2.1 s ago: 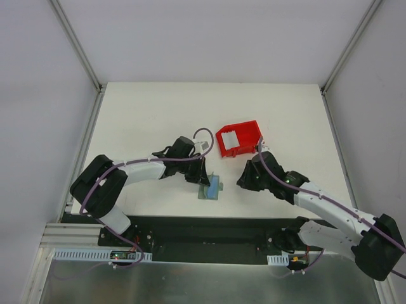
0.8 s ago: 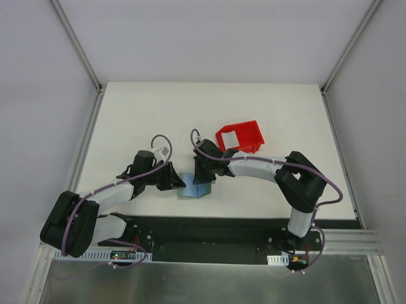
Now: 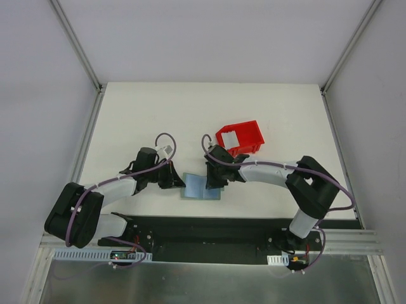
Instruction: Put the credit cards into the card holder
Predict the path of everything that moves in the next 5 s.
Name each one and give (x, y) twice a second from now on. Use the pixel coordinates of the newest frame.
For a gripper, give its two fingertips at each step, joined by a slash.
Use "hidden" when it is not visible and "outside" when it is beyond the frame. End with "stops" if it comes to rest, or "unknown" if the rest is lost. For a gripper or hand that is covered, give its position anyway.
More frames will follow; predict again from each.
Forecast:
red plastic bin: (240, 139) (240, 139) (240, 139) (240, 139) (240, 139) (239, 139) (237, 140) (235, 140) (233, 140) stops
gold card with black stripe: hidden hidden hidden hidden hidden hidden hidden hidden (233, 137) (234, 138) (221, 156)
robot's left gripper: (186, 184)/(186, 184) (185, 185)/(185, 185) (185, 185)/(185, 185) (187, 178)/(187, 178) (187, 178)/(187, 178) (188, 177)/(188, 177) (189, 176)/(189, 176) (189, 177)/(189, 177) (189, 177)/(189, 177) (189, 179)/(189, 179) (187, 184)/(187, 184)
robot's right gripper: (207, 187)/(209, 187) (211, 186)/(214, 187) (216, 149)/(227, 151) (224, 134)/(241, 136) (222, 137)/(240, 139) (221, 140)/(237, 142) (223, 138)/(235, 139) (229, 137)/(233, 138) (233, 137)/(233, 137) (241, 124)/(241, 124) (215, 169)/(215, 169)

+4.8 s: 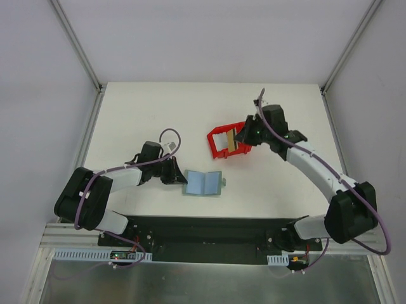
gold card with black stripe: (232, 140) (209, 175) (205, 184) (205, 184) (203, 185) (204, 186) (200, 186) (195, 186) stops
robot's right gripper: (234, 138)/(234, 138) (207, 178)/(207, 178) (209, 181)/(209, 181) (209, 182)/(209, 182) (206, 184)/(206, 184) (208, 185)/(208, 185) (202, 185)/(202, 185) (197, 185)/(197, 185) (199, 185)/(204, 186) (198, 187)/(199, 187) (201, 182)/(207, 182)

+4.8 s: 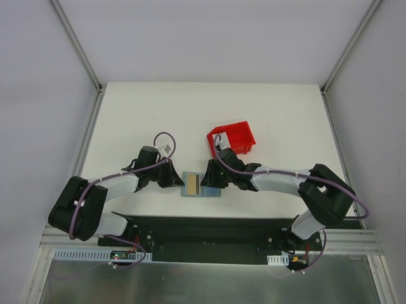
robot's right gripper: (201, 184)/(206, 184) (192, 183)/(200, 183) (187, 186)/(199, 184) (189, 186)/(197, 185) (192, 186)/(200, 184) (197, 183)/(206, 182) (202, 181)/(213, 179) (199, 183)/(212, 180) (202, 186)/(217, 184) (195, 186)/(207, 185) (179, 184)/(190, 183)

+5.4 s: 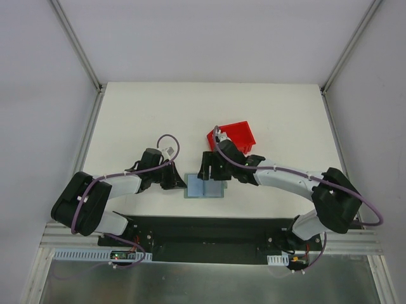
robot's right gripper: (199, 177)/(212, 176) (203, 184)/(217, 185) (188, 180)/(201, 182) (177, 176)/(188, 178) (204, 178)/(218, 180) (195, 181)/(208, 182) (174, 178)/(184, 178) (203, 163)/(215, 165) (218, 130)/(233, 131) (217, 140)/(232, 142) (213, 141)/(226, 143)

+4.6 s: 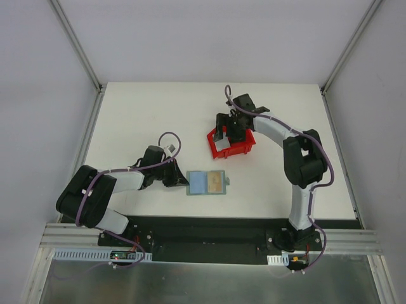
red plastic bin: (231, 140) (227, 141) (226, 141) (224, 141) (222, 141) stops
gold card: hidden hidden hidden hidden hidden (234, 131) (220, 168) (214, 177) (210, 181) stops
robot's right gripper: (215, 141)/(229, 142) (213, 141)/(226, 143) (215, 141)/(224, 142) (218, 141)/(222, 141) (223, 138)/(223, 138) (234, 130)/(234, 130) (220, 170)/(220, 170) (210, 179)/(210, 179) (212, 182)/(212, 182) stops

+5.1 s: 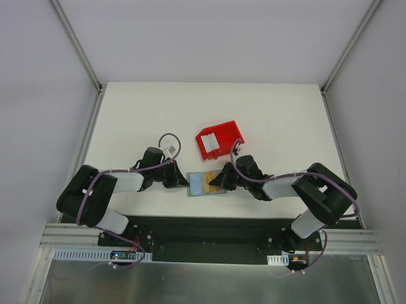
gold card: (209, 182) (203, 183) (203, 184) (202, 184) (200, 184) (199, 184) (199, 184) (200, 184) (201, 184) (207, 183) (211, 182)
robot's right gripper: (210, 184)/(210, 184) (204, 185)/(204, 185) (206, 183)/(213, 185) (197, 186)/(204, 186) (197, 185)/(209, 183) (190, 187)/(205, 182) (191, 189)/(206, 184) (189, 189)/(206, 183) (194, 188)/(209, 183) (200, 184)/(215, 179) (204, 181)/(220, 176)

